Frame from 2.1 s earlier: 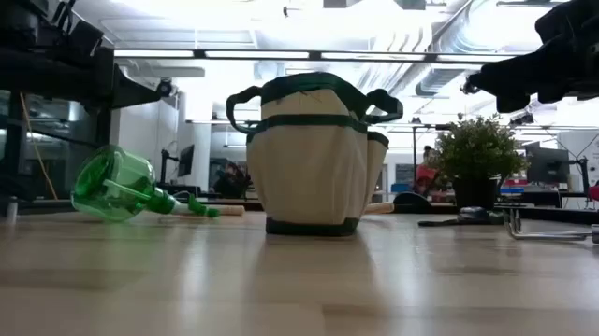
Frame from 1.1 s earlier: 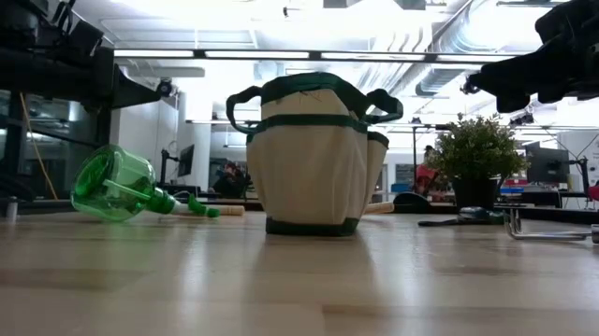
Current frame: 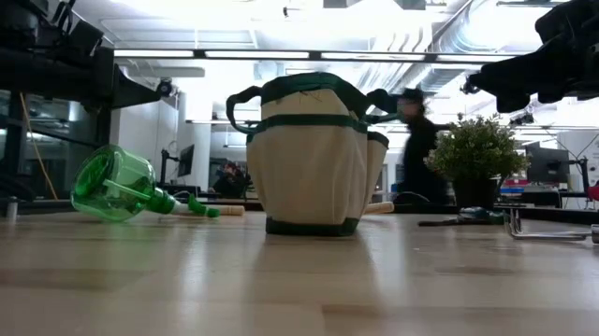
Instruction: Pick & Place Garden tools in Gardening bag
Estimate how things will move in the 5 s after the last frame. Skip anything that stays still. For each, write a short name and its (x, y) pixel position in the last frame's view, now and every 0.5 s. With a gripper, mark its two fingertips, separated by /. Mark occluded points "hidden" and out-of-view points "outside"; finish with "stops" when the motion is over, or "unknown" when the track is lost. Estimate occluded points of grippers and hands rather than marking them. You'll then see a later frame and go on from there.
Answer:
robot's right gripper: (479, 76)/(468, 83) (476, 77)/(467, 83) (469, 68)/(463, 81) (461, 76)/(458, 90) (466, 91)/(461, 105) (464, 149)/(453, 153) (458, 184)/(446, 185) (460, 211)/(445, 210) (456, 225)/(442, 223) (452, 228)/(451, 228) (466, 217)/(466, 217)

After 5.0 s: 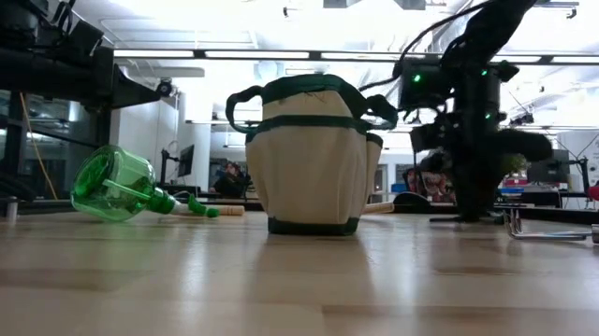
dark green pruning shears: (488, 215) (481, 203) (467, 186) (427, 150) (403, 112) (393, 96) (367, 99) (346, 93) (336, 93) (328, 89) (325, 80)
robot's right gripper: (466, 217)/(466, 217) (451, 158)/(451, 158) (435, 116)/(435, 116) (409, 61)/(409, 61) (401, 34)/(401, 34) (379, 25)/(379, 25) (355, 28)/(355, 28) (341, 24)/(341, 24) (330, 20)/(330, 20) (322, 6)/(322, 6) outside

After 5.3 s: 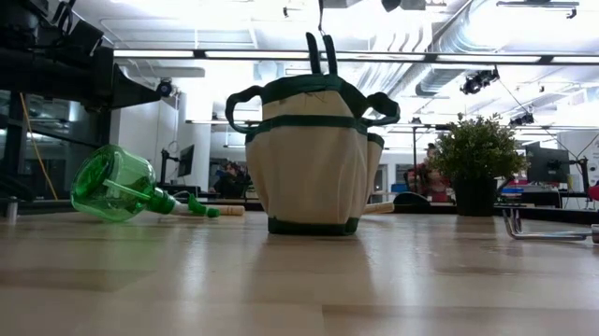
dark green pruning shears: (323, 75) (321, 82) (320, 89) (319, 97) (320, 108) (315, 100) (319, 76) (335, 49) (345, 47) (338, 54) (355, 57)
robot's right gripper: outside outside (313, 8)/(313, 8) (312, 16)/(312, 17) (313, 38)/(313, 38) (305, 10)/(305, 10) outside outside outside outside outside

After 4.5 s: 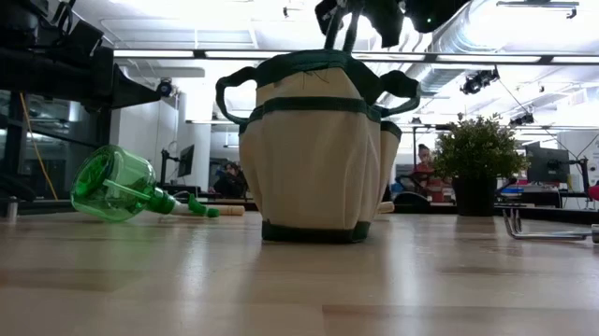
dark green pruning shears: (338, 54) (355, 57) (345, 62) (334, 61) (331, 52) (335, 46) (333, 46) (333, 46) (336, 48) (340, 46) (348, 28)
robot's left gripper: (160, 100)/(161, 100) (160, 100)/(160, 100) (160, 100)/(160, 100) (160, 100)/(160, 100) (156, 103)/(156, 103) (160, 94)/(160, 94) (162, 88)/(162, 88) (182, 76)/(182, 76) (230, 72)/(231, 70) (265, 57)/(271, 35) (286, 12)/outside

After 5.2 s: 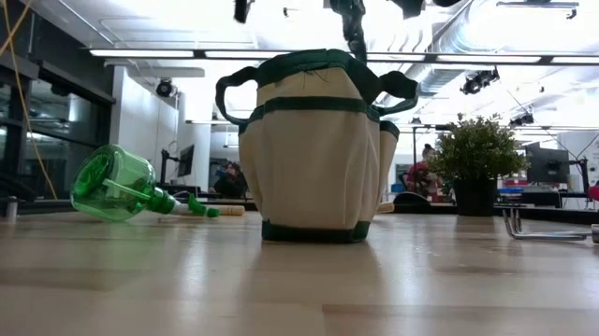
dark green pruning shears: (352, 19) (316, 22) (314, 21) (311, 19) (309, 17) (285, 9) (265, 3) (256, 5) (292, 6) (289, 8) (289, 18)
robot's right gripper: outside outside outside outside outside outside outside/(368, 12) (367, 4)/(368, 17) (365, 2)/(366, 15) (367, 6)/(368, 18) (367, 6)/(368, 19)

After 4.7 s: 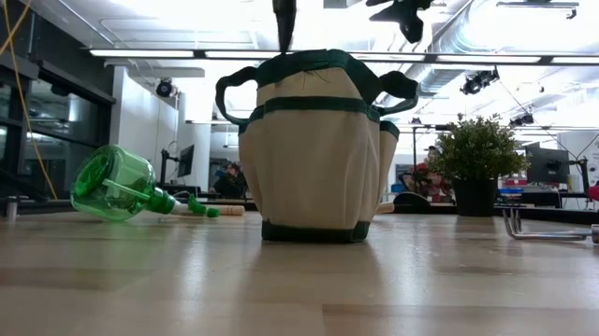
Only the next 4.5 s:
dark green pruning shears: (285, 9) (292, 23) (300, 37) (304, 47) (304, 52) (303, 57) (314, 64) (328, 71) stops
canvas gardening bag with green trim: (316, 147) (316, 147) (316, 147) (317, 147) (317, 148) (318, 148) (323, 151) (328, 155) stops
robot's right gripper: (367, 6)/(368, 19) (367, 6)/(368, 19) (367, 6)/(368, 19) (367, 6)/(368, 19) (367, 7)/(369, 20) (367, 7)/(369, 20) (367, 7)/(369, 20) (368, 7)/(369, 20) (370, 11)/(371, 24) (377, 19)/(378, 32)

